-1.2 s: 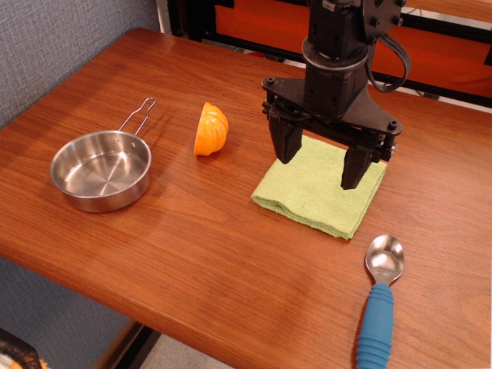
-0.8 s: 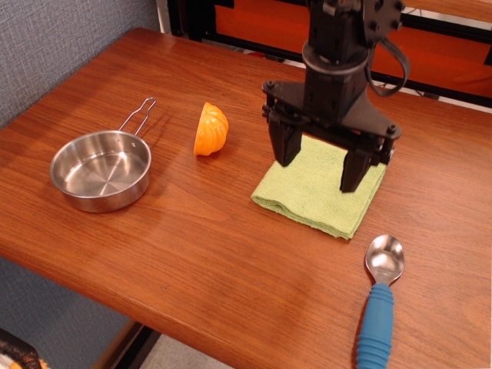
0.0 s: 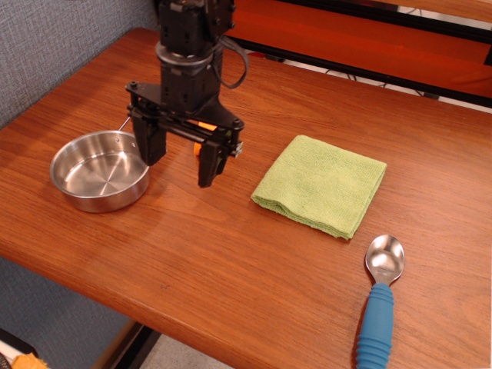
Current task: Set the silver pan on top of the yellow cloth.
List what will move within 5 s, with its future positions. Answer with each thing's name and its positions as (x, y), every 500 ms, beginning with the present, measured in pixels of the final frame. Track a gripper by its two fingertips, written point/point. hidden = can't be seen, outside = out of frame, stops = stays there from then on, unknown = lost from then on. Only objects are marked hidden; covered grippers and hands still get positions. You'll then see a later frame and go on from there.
silver pan: (102, 168) (102, 168) (102, 168) (98, 168) (91, 168) (95, 140) (153, 126) (276, 135) (314, 147) (318, 160) (317, 162)
black robot gripper: (151, 165)/(204, 186) (128, 173)/(175, 194) (123, 186)/(163, 205) (121, 191)/(146, 204) (122, 195)/(131, 201) (135, 171)/(143, 176) (193, 162)/(201, 167) (305, 176)/(314, 182) (338, 184)/(348, 190) (339, 192)/(350, 200) (329, 184)/(353, 201)

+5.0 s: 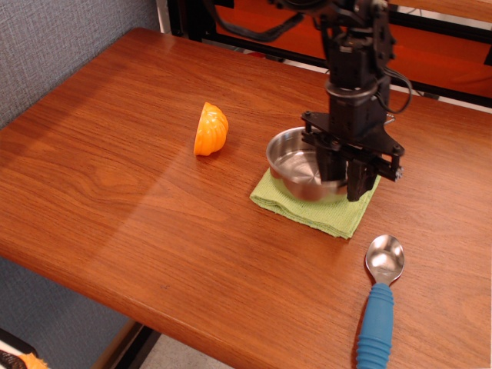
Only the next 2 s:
black robot gripper: (329, 184)/(353, 201) (284, 154)/(335, 170) (237, 152)/(295, 171) (189, 151)/(254, 171) (161, 151)/(230, 171)

